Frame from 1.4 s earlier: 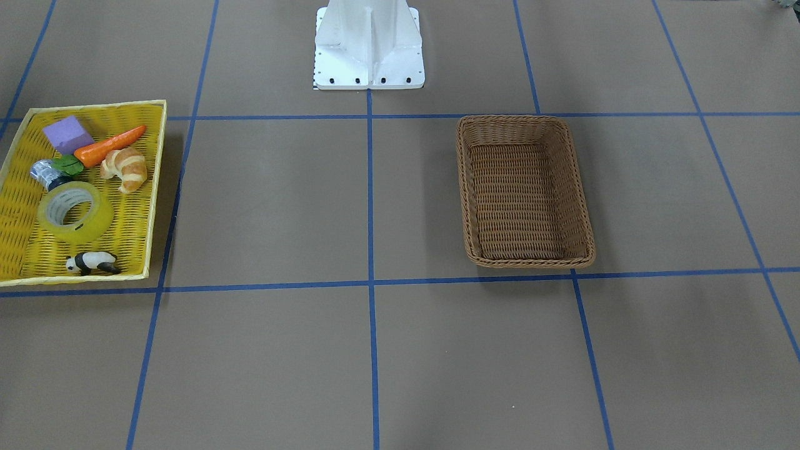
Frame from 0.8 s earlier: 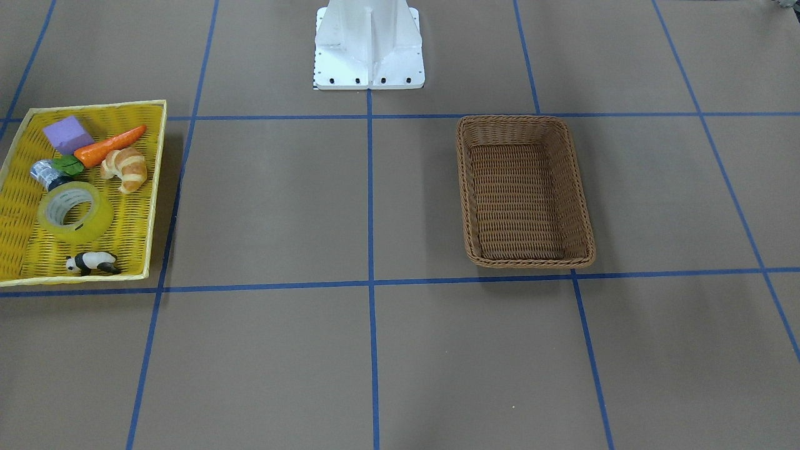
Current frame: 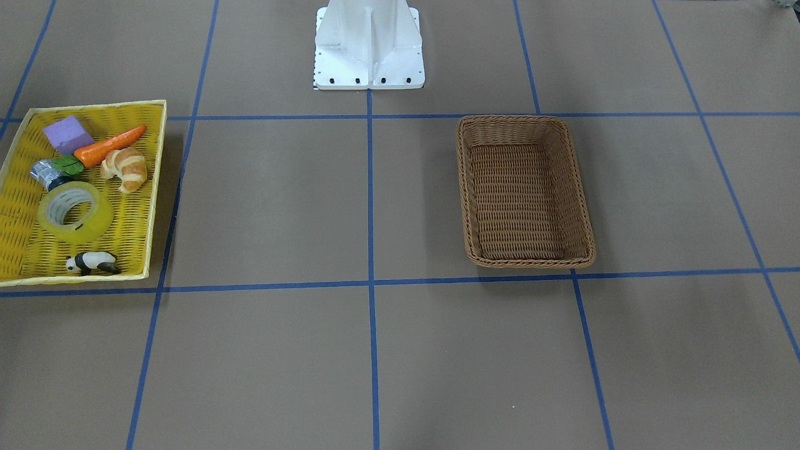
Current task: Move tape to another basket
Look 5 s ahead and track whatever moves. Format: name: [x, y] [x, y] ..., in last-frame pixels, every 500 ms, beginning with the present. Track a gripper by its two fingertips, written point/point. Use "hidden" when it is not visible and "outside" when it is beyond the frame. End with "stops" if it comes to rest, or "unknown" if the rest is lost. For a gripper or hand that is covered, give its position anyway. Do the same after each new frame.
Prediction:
yellow tape roll: [75, 212] [75, 212] [75, 212] [75, 212] [75, 212] [75, 212] [86, 207] [109, 194] [133, 182] [227, 151] [306, 103]
robot's left gripper: outside outside outside outside outside outside outside outside outside [777, 242]/[738, 239] [625, 214]/[606, 211]
robot's right gripper: outside outside [35, 196]/outside [64, 198]/[15, 217] [68, 199]/[21, 220] [67, 205]/[25, 224] [65, 211]/[54, 216] [68, 197]/[59, 203] [111, 193]/[101, 199] [225, 175]/[216, 181] [332, 118]/[326, 125]

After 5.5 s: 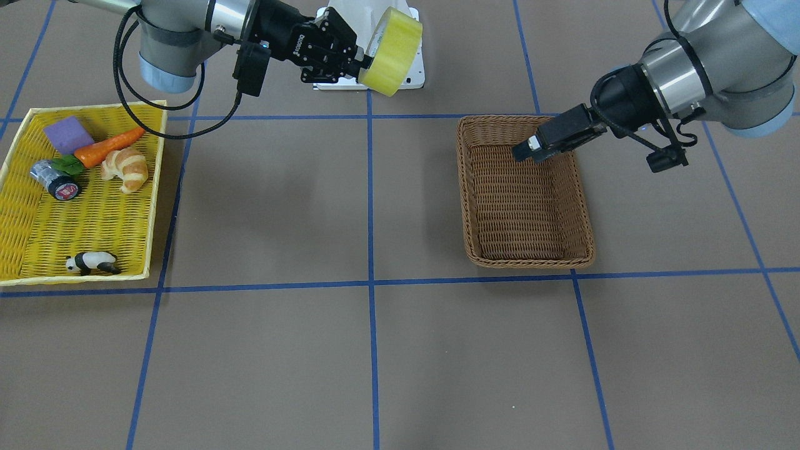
yellow tape roll: [391, 51] [395, 40] [399, 30] [399, 22] [399, 18] stops
robot's left gripper: [532, 158]/[514, 155] [484, 111]/[474, 92] [481, 86]/[481, 54] [458, 63]/[460, 30] [449, 39]/[451, 4] [433, 20]/outside [417, 15]/outside [407, 12]/outside [404, 10]/outside stops
robot's right gripper: [378, 69]/[373, 77] [385, 53]/[381, 62] [388, 44]/[384, 54] [389, 32]/[386, 43] [392, 34]/[388, 45] [392, 35]/[389, 45] [394, 34]/[390, 44] [394, 33]/[390, 44] [394, 32]/[391, 43] [393, 26]/[390, 37] [394, 17]/[383, 53]

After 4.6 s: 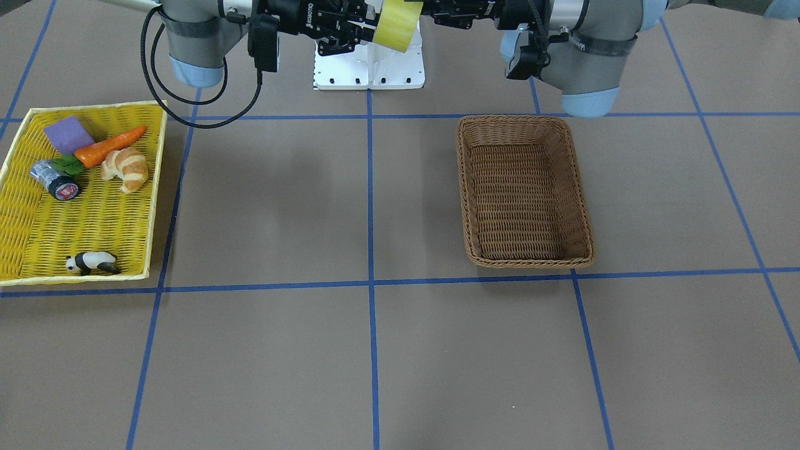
yellow tape roll: [399, 14] [404, 17] [409, 21] [451, 65] [501, 120] [540, 167] [553, 190] [535, 186] [508, 186] stops
robot's left gripper: [404, 6]/outside [405, 4]/outside [410, 7]/outside [438, 38]/[438, 31] [502, 113]/[500, 106] [545, 163]/[540, 157] [540, 195]/[532, 193] [519, 181]/[509, 180] [514, 176]/[492, 174] [565, 154]/[517, 149] [685, 175]/[628, 168]
robot's right gripper: [393, 25]/[389, 38] [392, 15]/[380, 56] [384, 22]/[371, 65] [321, 86]/[303, 127] [214, 193]/[171, 226] [110, 243]/[47, 267] [36, 236]/outside [19, 209]/outside [9, 198]/outside outside outside

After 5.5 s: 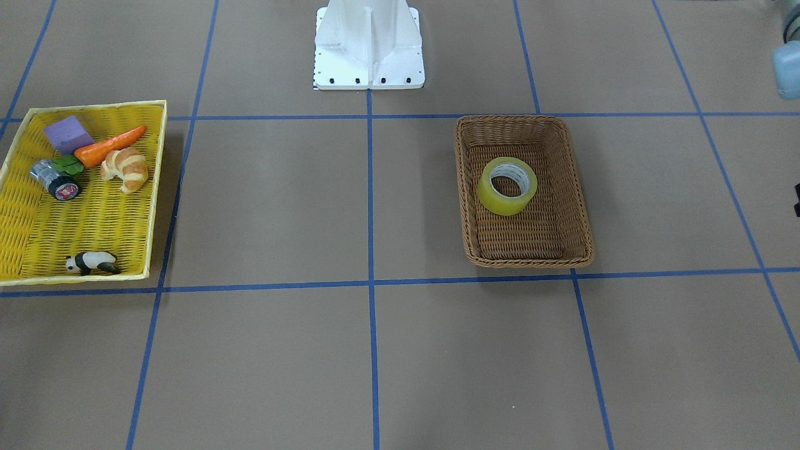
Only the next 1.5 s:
robot's left gripper: outside/[799, 212] outside outside outside

